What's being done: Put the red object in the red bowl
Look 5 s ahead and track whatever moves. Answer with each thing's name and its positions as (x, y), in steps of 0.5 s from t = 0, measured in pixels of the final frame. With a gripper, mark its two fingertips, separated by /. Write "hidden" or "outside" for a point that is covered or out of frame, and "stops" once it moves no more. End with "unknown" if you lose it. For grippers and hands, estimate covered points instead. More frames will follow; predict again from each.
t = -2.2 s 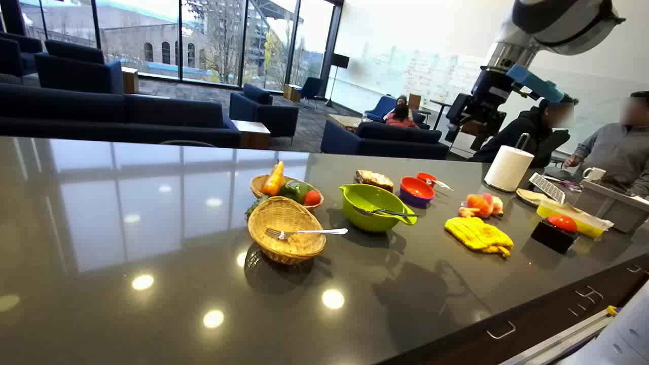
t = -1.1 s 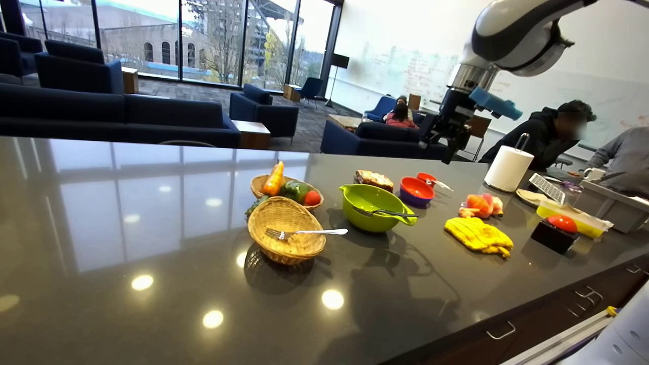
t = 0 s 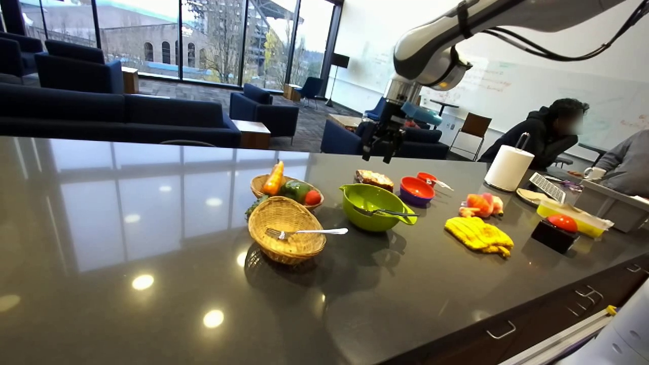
gripper: (385, 163)/(366, 161) (366, 165)/(348, 162) (353, 170)/(336, 167) (343, 175)/(327, 172) (335, 177)/(321, 175) (335, 185)/(323, 185) (331, 189)/(320, 190) (325, 191)/(315, 194) (320, 192)/(310, 197) (320, 196)/(310, 202) (318, 202)/(312, 205)

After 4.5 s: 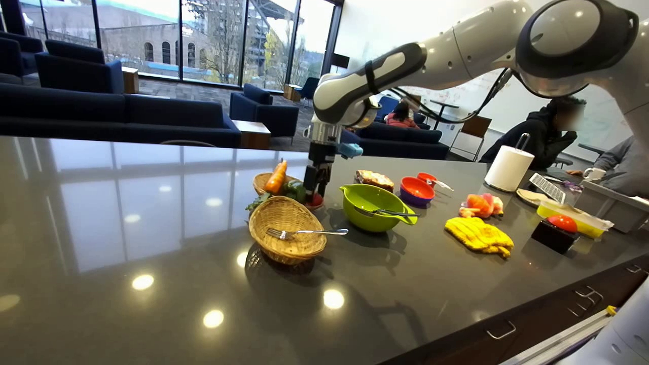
red toy fruit: (313, 200) (311, 199) (309, 198) (313, 188) (322, 171) (333, 157) (354, 150) (376, 145) (395, 147) (406, 144) (412, 137)
gripper: (320, 197)/(310, 202) (317, 202)/(312, 205) (316, 200)/(311, 204) (317, 195)/(312, 199) (322, 180)/(317, 183) (339, 157)/(334, 160) (361, 149)/(354, 151) (384, 147)/(376, 149) (404, 150)/(395, 152) (414, 149)/(404, 150) (420, 141)/(409, 141)

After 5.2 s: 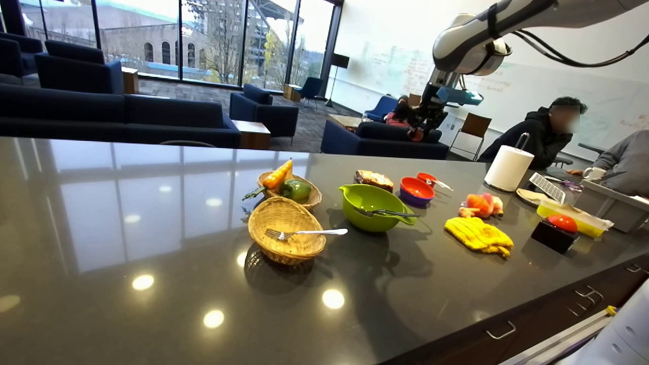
red toy fruit: (415, 134) (418, 133) (419, 133) (419, 133) (419, 133) (419, 133) (424, 140) (427, 151) (425, 159) (424, 166) (424, 173)
gripper: (423, 139)/(412, 139) (426, 137)/(415, 136) (426, 137)/(415, 136) (426, 137)/(415, 136) (426, 137)/(415, 136) (426, 137)/(415, 136) (431, 145)/(420, 143) (434, 156)/(423, 155) (433, 165)/(421, 164) (431, 172)/(420, 171) (431, 178)/(420, 177)

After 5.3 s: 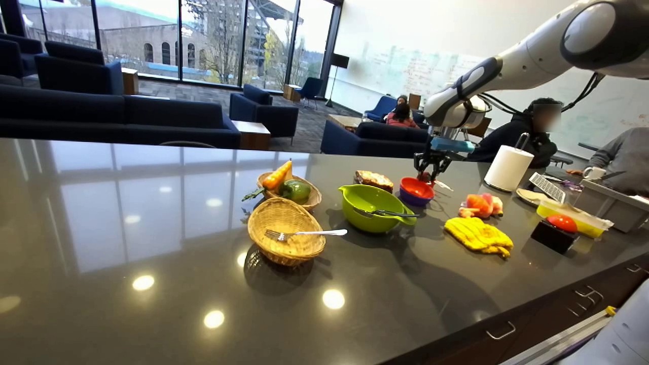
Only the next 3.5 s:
red toy fruit: (424, 176) (422, 183) (420, 188) (418, 194) stops
gripper: (431, 182)/(420, 181) (428, 187)/(417, 186) (430, 187)/(414, 185) (433, 178)/(412, 176) (437, 166)/(416, 163) (441, 161)/(419, 157) (443, 162)/(421, 159) (449, 166)/(426, 163)

